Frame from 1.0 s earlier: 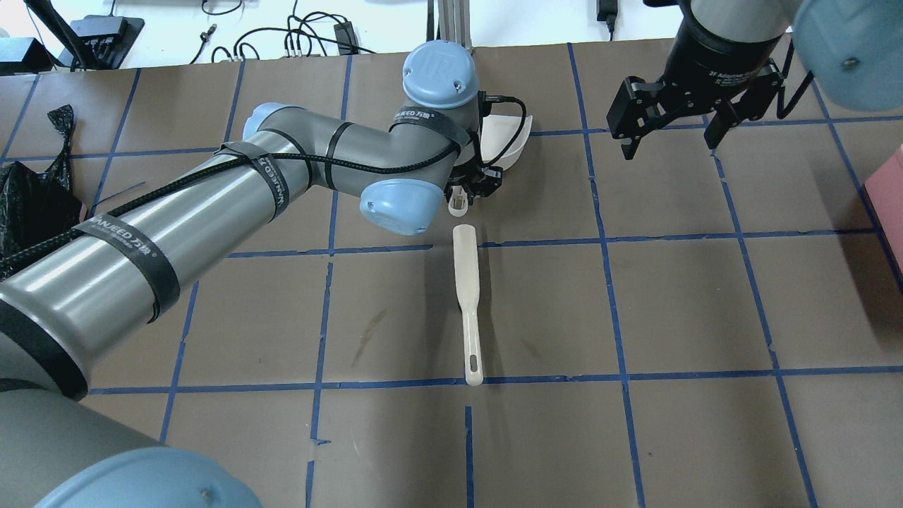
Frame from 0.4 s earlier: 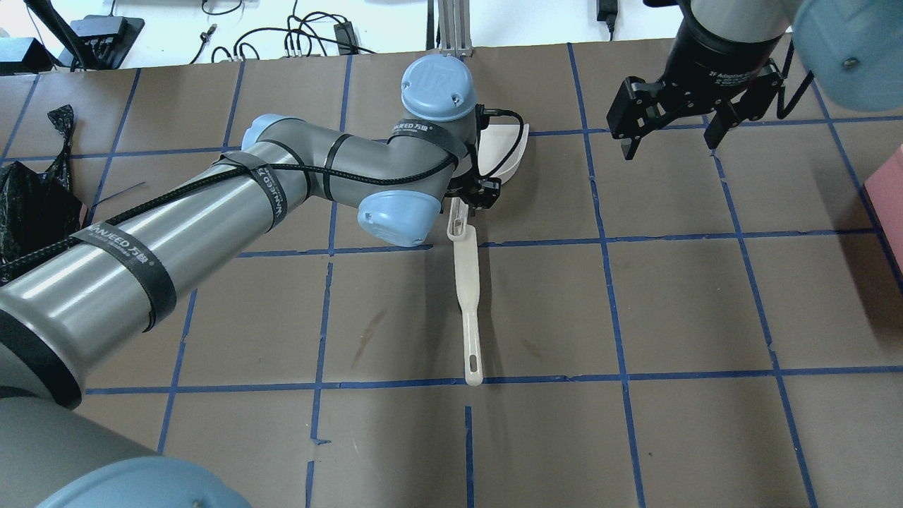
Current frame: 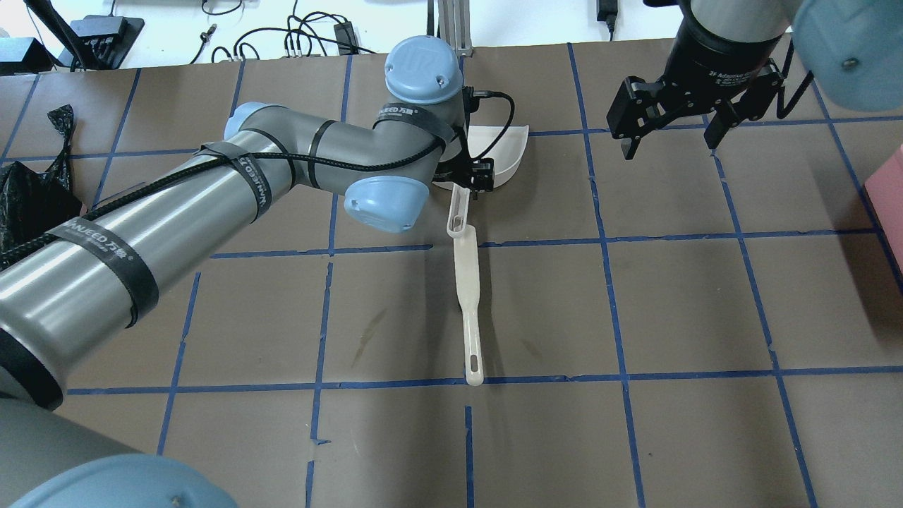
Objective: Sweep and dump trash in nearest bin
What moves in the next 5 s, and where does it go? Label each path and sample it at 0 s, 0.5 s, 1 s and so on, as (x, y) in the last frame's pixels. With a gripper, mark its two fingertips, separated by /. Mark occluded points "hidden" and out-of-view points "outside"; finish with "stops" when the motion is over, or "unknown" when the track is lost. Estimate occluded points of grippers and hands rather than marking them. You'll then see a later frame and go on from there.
robot's left gripper: (418, 182)/(467, 184) (361, 156)/(415, 159) (281, 133)/(342, 134) (196, 139)/(266, 138) stops

